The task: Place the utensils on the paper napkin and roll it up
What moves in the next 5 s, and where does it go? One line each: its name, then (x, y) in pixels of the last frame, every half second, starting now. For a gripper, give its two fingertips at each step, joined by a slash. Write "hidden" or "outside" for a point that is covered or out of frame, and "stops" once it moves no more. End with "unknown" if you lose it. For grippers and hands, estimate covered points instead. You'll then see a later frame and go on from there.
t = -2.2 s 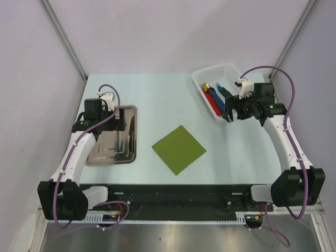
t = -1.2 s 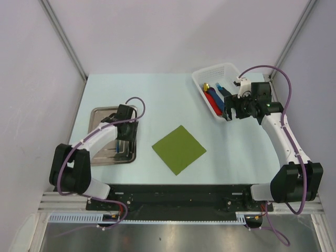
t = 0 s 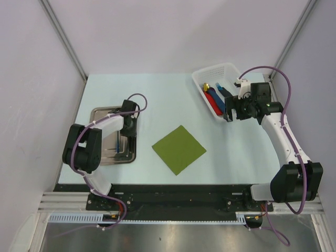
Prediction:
black knife: (131, 134) (131, 134) (131, 134) (131, 134) (131, 136) (130, 137) (135, 135) (154, 132) (173, 135) (178, 139) (179, 140)
robot's left gripper: (128, 136)/(132, 136) (128, 134)/(131, 134) (128, 135)/(132, 135) (129, 136)/(132, 136) (131, 137)/(131, 137) (131, 140)/(131, 140) (132, 139)/(132, 139) (155, 132)/(155, 132) (177, 139)/(177, 139) (179, 141)/(179, 141) (178, 142)/(179, 142)
robot's right gripper: (225, 117)/(241, 113) (225, 117)/(242, 114) (226, 117)/(242, 114) (226, 117)/(243, 114) (226, 117)/(243, 114) (226, 117)/(242, 114) (226, 117)/(242, 114) (226, 117)/(243, 114) (227, 124)/(244, 121) (229, 125)/(246, 122) (231, 125)/(248, 123)

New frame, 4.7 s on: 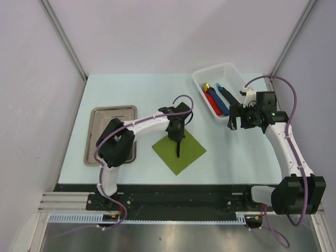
robot's left gripper: (179, 141)/(179, 141) (177, 143)/(180, 143) (172, 123)/(182, 123) (156, 128)/(158, 128) (163, 134)/(163, 134) (163, 138)/(163, 138) (162, 140)/(162, 140) (161, 140)/(161, 140) (159, 134)/(160, 134) (116, 120)/(119, 120) (112, 133)/(116, 132)
robot's right gripper: (229, 125)/(246, 122) (231, 125)/(248, 123) (230, 123)/(246, 121) (202, 119)/(211, 118) (187, 134)/(187, 134) (184, 133)/(184, 133) (184, 133)/(184, 133) (182, 132)/(184, 132) (182, 130)/(185, 131) (172, 110)/(187, 109) (176, 116)/(189, 115)

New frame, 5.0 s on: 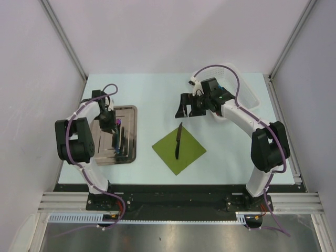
iridescent spoon: (118, 136) (121, 131) (135, 108) (151, 99) (155, 97) (156, 98) (156, 98) (156, 98) (159, 100) (181, 121) (186, 134)
robot's left gripper: (113, 133)/(117, 132) (117, 130)/(118, 130) (133, 109)/(133, 109) (156, 90)/(156, 90) (156, 89)/(156, 89) (157, 90)/(157, 90) (158, 91)/(158, 91) (158, 90)/(158, 90) (157, 90)/(156, 91) (123, 88)/(138, 89) (118, 100)/(135, 100)
robot's right gripper: (176, 116)/(189, 115) (179, 115)/(191, 115) (176, 105)/(185, 106) (160, 90)/(163, 89) (157, 96)/(158, 95) (155, 97)/(156, 96) (155, 97)/(155, 96) (155, 97)/(155, 96) (156, 97)/(156, 97) (181, 120)/(181, 120) (185, 133)/(185, 133)

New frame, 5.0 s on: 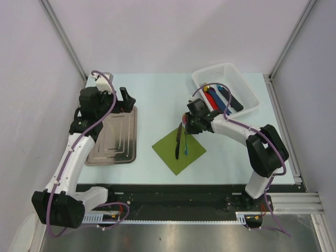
iridescent spoon: (186, 134) (183, 137) (182, 140) stops
robot's left gripper: (117, 99)/(134, 99) (122, 108)/(138, 107) (124, 111)/(140, 110) (126, 114)/(141, 112) (131, 117)/(146, 118) (167, 152)/(168, 167) (175, 174)/(173, 181) (178, 171)/(177, 176) (179, 173)/(179, 174) (183, 171)/(183, 171) (185, 159)/(185, 159)
robot's right gripper: (186, 133)/(186, 133) (183, 136)/(183, 136) (183, 139)/(183, 139) (182, 138)/(182, 138) (180, 136)/(183, 137) (180, 135)/(187, 136) (184, 136)/(194, 137) (188, 133)/(198, 135) (192, 132)/(201, 134) (191, 133)/(201, 135) (194, 136)/(197, 137)

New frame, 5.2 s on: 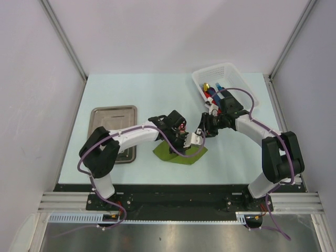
robot's left gripper: (185, 155)/(185, 155) (183, 149)/(183, 149) (182, 146)/(182, 146) (181, 145)/(181, 145) (181, 144)/(181, 145) (176, 143)/(178, 146) (179, 155)/(180, 155) (174, 158)/(175, 158) (172, 158)/(173, 158) (172, 158)/(173, 158) (173, 155)/(173, 155)
robot's right gripper: (193, 136)/(196, 137) (192, 140)/(193, 140) (189, 145)/(190, 146) (188, 150)/(189, 151) (187, 155)/(188, 155) (188, 155)/(189, 155) (188, 155)/(189, 155) (188, 155)/(189, 155) (190, 151)/(191, 151) (184, 152)/(185, 152) (185, 154)/(185, 154)

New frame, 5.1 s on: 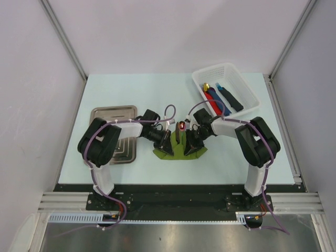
robot's right gripper: (185, 154)/(185, 154) (184, 153)/(185, 153) (185, 146)/(192, 146) (196, 147)/(209, 148) (190, 146)/(200, 148) (187, 143)/(194, 146) (187, 145)/(190, 147) (190, 145)/(197, 148) (193, 150)/(206, 153) (191, 149)/(203, 154) (186, 144)/(194, 148)

